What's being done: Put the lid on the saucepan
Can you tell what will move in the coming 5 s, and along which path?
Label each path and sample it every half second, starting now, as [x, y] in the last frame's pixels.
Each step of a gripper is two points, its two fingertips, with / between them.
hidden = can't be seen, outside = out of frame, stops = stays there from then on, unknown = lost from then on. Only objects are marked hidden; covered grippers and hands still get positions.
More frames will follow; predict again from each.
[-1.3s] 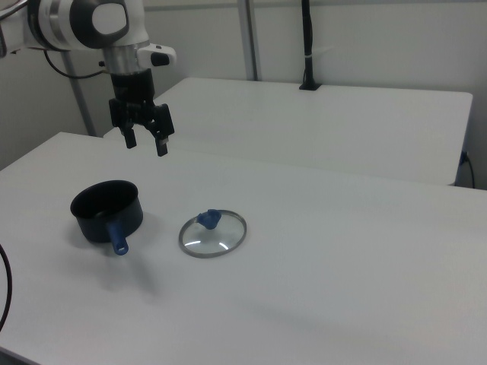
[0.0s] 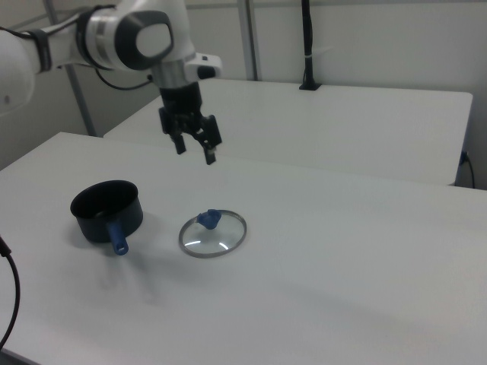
glass lid with blue knob: [212, 232] [212, 232] [212, 232] [212, 231] [211, 229] [207, 211] [189, 199] [152, 194] [114, 189] [99, 188] [101, 191]
gripper: [211, 162]/[184, 153] [228, 194]/[207, 181] [223, 214]/[207, 200] [217, 224]/[202, 213] [217, 224]/[206, 216] [219, 213]/[208, 205] [196, 188]/[185, 181] [144, 177]/[133, 171] [113, 176]/[102, 171] [100, 184]/[88, 180] [106, 188]/[94, 184]

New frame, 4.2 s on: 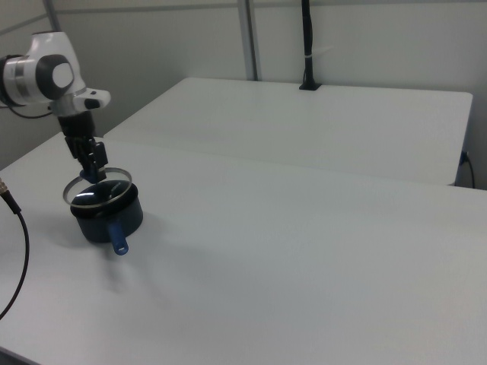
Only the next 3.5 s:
glass lid with blue knob: [97, 186] [100, 189] [102, 192] [105, 195] stops
gripper: [103, 179]/[92, 175] [104, 187]/[92, 183] [109, 189]/[98, 186] [111, 189]/[97, 184] [114, 181]/[97, 175] [133, 158]/[114, 151] [172, 157]/[147, 150] [186, 159]/[160, 150]

